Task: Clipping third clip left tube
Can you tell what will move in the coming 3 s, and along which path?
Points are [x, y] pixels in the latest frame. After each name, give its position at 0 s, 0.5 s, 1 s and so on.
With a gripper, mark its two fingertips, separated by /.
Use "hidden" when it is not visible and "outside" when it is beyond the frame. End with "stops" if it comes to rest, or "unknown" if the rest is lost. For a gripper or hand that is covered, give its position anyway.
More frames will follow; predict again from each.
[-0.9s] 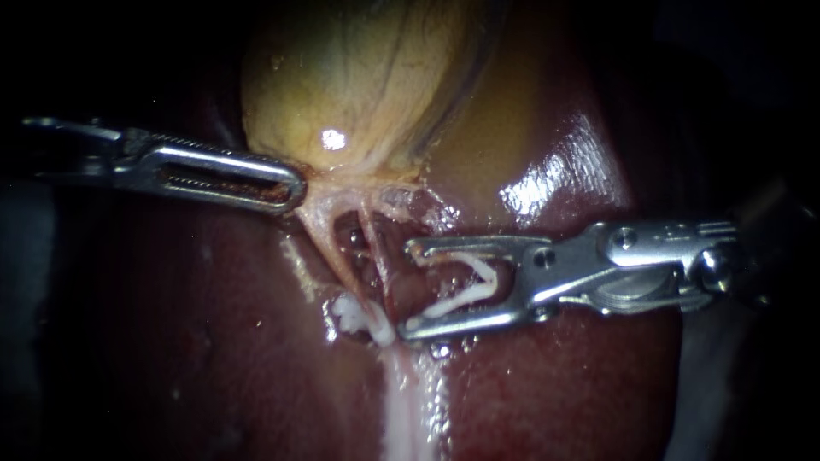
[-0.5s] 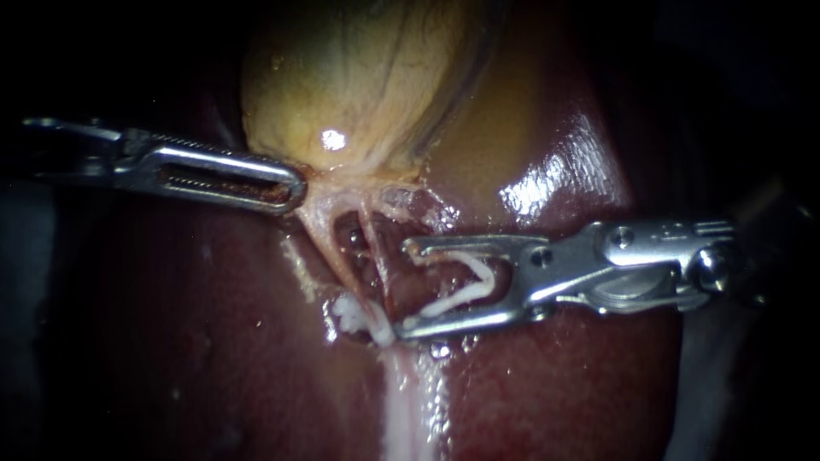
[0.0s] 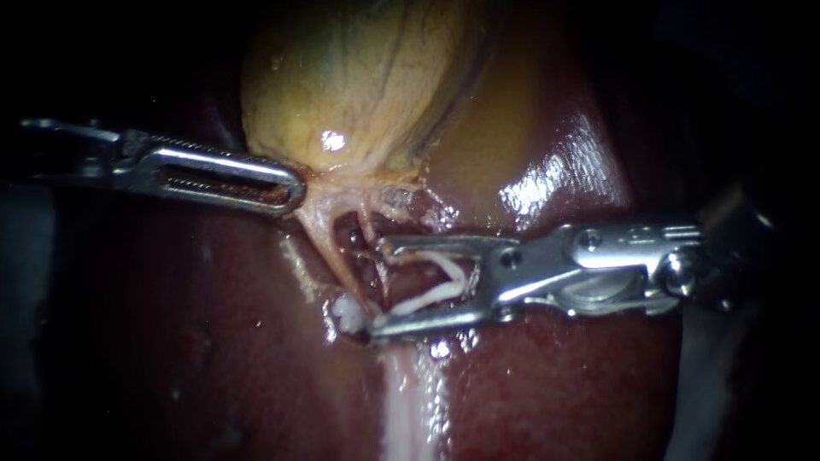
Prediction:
white surgical clip: [428, 279] [393, 286] [358, 286] [323, 286] [317, 274] [315, 259] [315, 250]
right gripper: [379, 245]/[369, 330] [350, 254]/[336, 336] [320, 255]/[301, 332] [290, 257]/[266, 329] [275, 247]/[260, 313] [271, 236]/[258, 289] [269, 237]/[262, 266]

